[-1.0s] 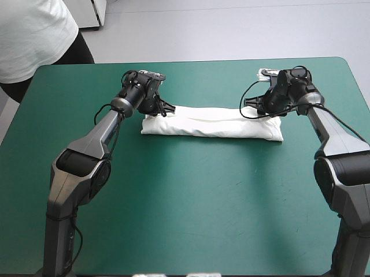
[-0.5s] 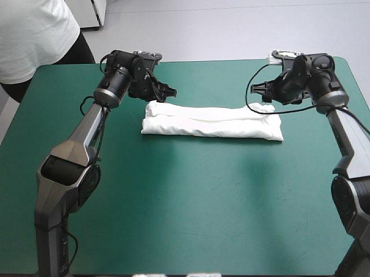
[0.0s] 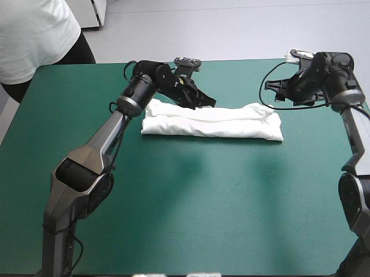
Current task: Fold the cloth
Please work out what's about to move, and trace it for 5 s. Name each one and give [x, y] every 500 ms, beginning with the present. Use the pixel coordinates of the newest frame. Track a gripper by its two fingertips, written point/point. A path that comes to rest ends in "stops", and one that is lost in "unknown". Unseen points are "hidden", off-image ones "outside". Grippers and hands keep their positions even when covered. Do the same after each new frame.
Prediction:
white cloth: [212, 121] [212, 121] [212, 121] [212, 121] [211, 121] [210, 121] [204, 113] [197, 110] [192, 111] [186, 114] [181, 118]
left gripper: [193, 110]/[201, 108] [207, 125]/[212, 123] [207, 128]/[212, 126] [208, 130]/[212, 128] [208, 130]/[212, 128] [208, 130]/[212, 128] [208, 130]/[212, 128] [181, 119]/[185, 116] [135, 99]/[138, 95] [125, 122]/[128, 116] [116, 145]/[118, 139]
right gripper: [278, 101]/[295, 102] [284, 99]/[295, 94] [276, 111]/[284, 104] [268, 124]/[272, 115] [268, 127]/[271, 120] [264, 126]/[267, 120] [247, 103]/[249, 98] [231, 89]/[232, 85] [219, 88]/[220, 84] [196, 101]/[198, 97] [173, 115]/[175, 111]

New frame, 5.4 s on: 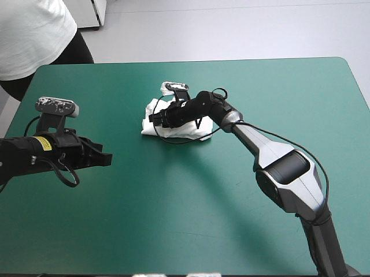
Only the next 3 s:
white cloth: [176, 120] [177, 119] [177, 119] [177, 119] [179, 119] [216, 127] [269, 138]
right gripper: [154, 125]/[157, 121] [180, 117]/[185, 112] [200, 112]/[208, 106] [199, 122]/[206, 116] [202, 124]/[207, 119] [244, 137]/[246, 133] [299, 155]/[301, 150]

